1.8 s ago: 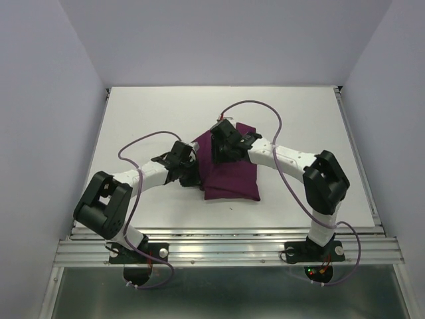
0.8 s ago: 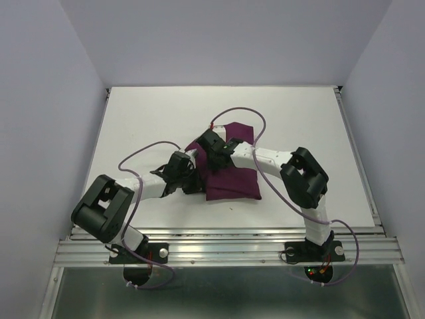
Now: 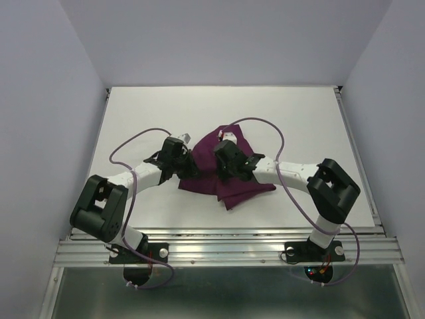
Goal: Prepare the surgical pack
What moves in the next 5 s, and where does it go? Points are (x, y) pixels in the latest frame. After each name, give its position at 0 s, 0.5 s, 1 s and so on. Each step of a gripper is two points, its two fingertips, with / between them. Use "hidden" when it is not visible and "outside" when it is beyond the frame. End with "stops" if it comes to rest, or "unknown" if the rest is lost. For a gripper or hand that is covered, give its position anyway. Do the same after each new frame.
purple cloth: (226, 169) (226, 169) (224, 169) (224, 169) (223, 169) (225, 171) (229, 173) (233, 173) stops
left gripper: (200, 173)/(197, 177) (198, 176)/(195, 181) (194, 175)/(190, 179) (195, 181)/(192, 185) (195, 181)/(192, 185) (195, 181)/(191, 185) (202, 177)/(199, 181) (211, 171)/(208, 175) (217, 170)/(214, 175) (216, 172)/(213, 178) (215, 174)/(212, 180)
right gripper: (220, 177)/(223, 179) (219, 177)/(222, 179) (208, 159)/(216, 178) (201, 158)/(211, 179) (213, 177)/(217, 179) (218, 180)/(222, 182) (219, 179)/(223, 181) (219, 176)/(223, 179) stops

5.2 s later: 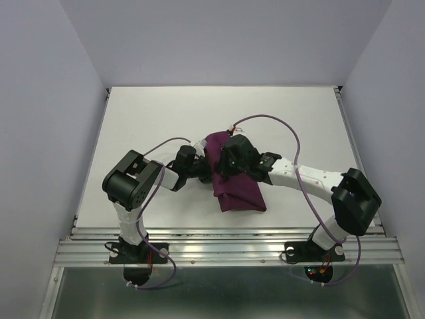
purple cloth: (234, 173) (230, 169) (228, 169) (224, 169) (222, 171) (221, 171) (220, 171) (220, 170) stops
left gripper: (214, 175)/(212, 181) (211, 169)/(208, 174) (203, 172)/(199, 176) (191, 171)/(187, 175) (197, 165)/(193, 168) (193, 168)/(191, 171) (190, 171)/(188, 174) (192, 188)/(190, 190) (195, 190)/(193, 193) (203, 190)/(200, 193) (204, 188)/(201, 192)
right gripper: (220, 174)/(224, 177) (216, 172)/(220, 175) (212, 174)/(216, 177) (206, 173)/(211, 176) (200, 167)/(208, 173) (203, 169)/(211, 174) (206, 171)/(214, 175) (197, 179)/(203, 186) (205, 182)/(208, 183) (210, 183)/(214, 184) (209, 181)/(213, 183)

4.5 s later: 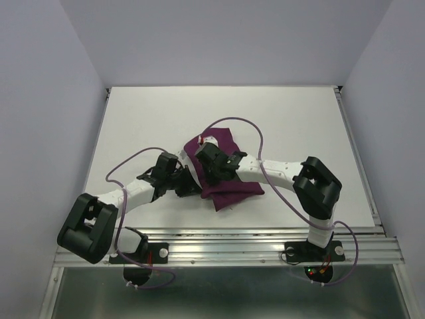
purple cloth: (222, 168) (221, 168) (221, 167) (221, 167) (221, 167) (223, 166) (222, 167) (219, 169) (216, 171) (215, 172) (212, 175)
left gripper: (203, 190)/(200, 193) (204, 188)/(201, 192) (205, 186)/(202, 190) (204, 185)/(201, 188) (202, 184)/(199, 187) (205, 179)/(203, 184) (201, 181)/(198, 184) (197, 178)/(194, 181) (195, 174)/(192, 177) (200, 181)/(196, 185) (187, 165)/(183, 169)
right gripper: (210, 183)/(214, 184) (209, 181)/(213, 183) (209, 180)/(213, 181) (208, 179)/(212, 181) (208, 179)/(212, 181) (209, 178)/(213, 180) (208, 179)/(212, 181) (207, 177)/(211, 179) (205, 173)/(211, 178) (215, 177)/(221, 182) (243, 160)/(252, 166)

